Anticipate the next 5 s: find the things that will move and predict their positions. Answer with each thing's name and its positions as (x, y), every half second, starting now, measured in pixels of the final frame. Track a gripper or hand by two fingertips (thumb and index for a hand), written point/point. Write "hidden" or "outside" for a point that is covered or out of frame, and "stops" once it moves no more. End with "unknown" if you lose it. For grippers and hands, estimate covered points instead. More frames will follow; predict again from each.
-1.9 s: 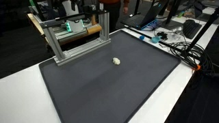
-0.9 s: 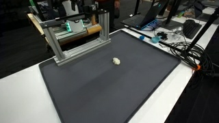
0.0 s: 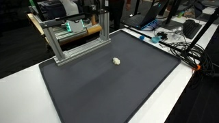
bystander's hand: (126, 9)/(128, 11) (123, 8)/(124, 10) (124, 8)/(125, 10) (123, 8)/(124, 10) stops
gripper: (80, 6)/(94, 5) (84, 5)/(97, 4) (86, 6)/(99, 5) (86, 8)/(98, 6) (88, 8)/(100, 7) (88, 9)/(100, 8) (88, 9)/(100, 8) (87, 10)/(99, 9) (87, 7)/(98, 6) (86, 8)/(97, 7) (88, 9)/(96, 8)

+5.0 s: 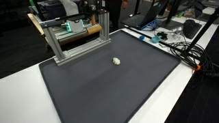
wooden dough roller: (94, 25) (94, 25) (94, 25) (94, 25) (94, 25) (94, 24) (76, 20) (72, 21) (81, 24) (87, 28) (103, 35)
bystander's hand: (123, 7)/(124, 9) (123, 7)/(124, 9) (123, 7)/(124, 9) (122, 7)/(123, 9) (122, 7)/(123, 9) (121, 6)/(123, 9) (123, 7)/(124, 9) (126, 13)/(128, 15) (127, 14)/(128, 17) (127, 12)/(129, 14) (122, 10)/(124, 13)
gripper: (88, 9)/(96, 8) (88, 8)/(96, 8) (88, 10)/(94, 9) (88, 10)/(95, 9) (89, 9)/(95, 9) (89, 8)/(95, 8) outside outside (74, 0)/(84, 1) (79, 4)/(89, 5) (98, 19)/(105, 18)

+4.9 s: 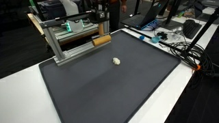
wooden dough roller: (101, 35) (112, 41) (113, 43) (116, 48) (117, 53) (117, 55) (116, 55) (115, 55) (111, 52) (109, 48) (113, 50)
gripper: (95, 17)/(102, 16) (108, 27)/(114, 25) (109, 30)/(115, 28) (113, 35)/(119, 33) (114, 41)/(120, 39) (114, 44)/(120, 42) (113, 45)/(119, 42) (114, 44)/(120, 42) (110, 43)/(116, 41) (109, 36)/(114, 35) (114, 34)/(119, 32)

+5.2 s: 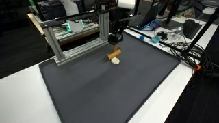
wooden dough roller: (115, 50) (115, 53) (117, 55) (119, 55) (121, 56) (119, 56) (117, 55) (114, 53) (112, 50) (113, 50) (114, 52)
gripper: (114, 39)/(119, 37) (115, 43)/(120, 41) (118, 45)/(123, 43) (120, 46)/(125, 44) (120, 43)/(126, 41) (117, 41)/(123, 39) (115, 45)/(121, 43) (112, 44)/(117, 42) (108, 42)/(113, 41) (115, 36)/(121, 34) (111, 42)/(116, 40)

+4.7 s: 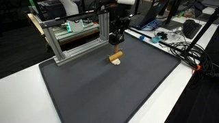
wooden dough roller: (116, 52) (112, 53) (112, 52) (113, 51) (117, 52) (118, 54) (118, 55) (119, 56) (119, 56) (117, 56) (114, 54)
gripper: (115, 39)/(120, 38) (110, 43)/(116, 41) (109, 41)/(115, 39) (110, 41)/(116, 38) (114, 41)/(119, 39) (114, 43)/(120, 41) (116, 45)/(122, 42) (118, 47)/(124, 45) (117, 46)/(123, 44) (113, 45)/(119, 43) (112, 43)/(118, 42)

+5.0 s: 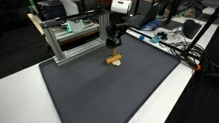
wooden dough roller: (114, 54) (109, 52) (109, 45) (111, 37) (118, 30) (122, 36) (126, 39) (123, 44) (118, 46) (116, 46) (115, 48)
gripper: (112, 43)/(118, 42) (109, 43)/(115, 42) (107, 42)/(112, 40) (114, 21)/(117, 19) (125, 13)/(125, 11) (131, 19)/(130, 18) (137, 24)/(133, 22) (130, 31)/(125, 28) (124, 34)/(118, 32) (121, 34)/(116, 32) (120, 37)/(115, 34)

